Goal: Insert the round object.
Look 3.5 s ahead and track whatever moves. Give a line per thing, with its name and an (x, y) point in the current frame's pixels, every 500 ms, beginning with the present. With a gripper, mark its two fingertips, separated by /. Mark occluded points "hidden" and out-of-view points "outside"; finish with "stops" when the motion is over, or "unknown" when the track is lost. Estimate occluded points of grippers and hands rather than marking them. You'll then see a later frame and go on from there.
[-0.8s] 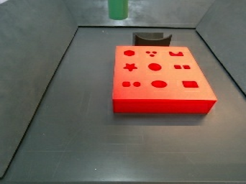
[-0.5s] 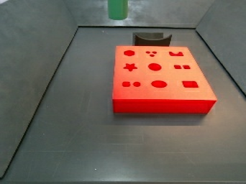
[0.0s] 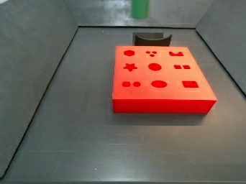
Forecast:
green cylinder: (140, 2) (158, 11) (161, 22) (164, 33) (161, 42) (158, 50) (157, 57) (156, 63)
robot gripper: outside outside outside (156, 32)/(173, 31) (154, 39)/(170, 39) (151, 47)/(167, 47) (151, 53)/(166, 54) (150, 60)/(165, 60)

